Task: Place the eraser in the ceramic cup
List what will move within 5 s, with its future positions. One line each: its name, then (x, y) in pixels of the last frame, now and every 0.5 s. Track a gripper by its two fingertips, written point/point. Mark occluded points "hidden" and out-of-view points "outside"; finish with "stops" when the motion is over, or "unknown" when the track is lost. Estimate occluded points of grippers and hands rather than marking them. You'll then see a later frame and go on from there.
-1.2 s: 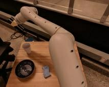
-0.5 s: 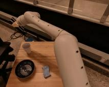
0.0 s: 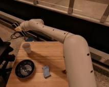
black rectangular eraser: (19, 29) (19, 28) (18, 27) (17, 26) (17, 27) (18, 31) (19, 33) (20, 36) (21, 39) (21, 40) (23, 41)
robot's right gripper: (18, 28)/(20, 27) (19, 32)/(21, 31) (19, 34)/(20, 33) (17, 28)/(18, 27) (15, 25)/(16, 23) (17, 31)/(18, 29) (17, 30)/(18, 29) (19, 35)/(20, 34) (19, 38)/(20, 37) (20, 39)/(21, 38) (21, 39)/(22, 38)

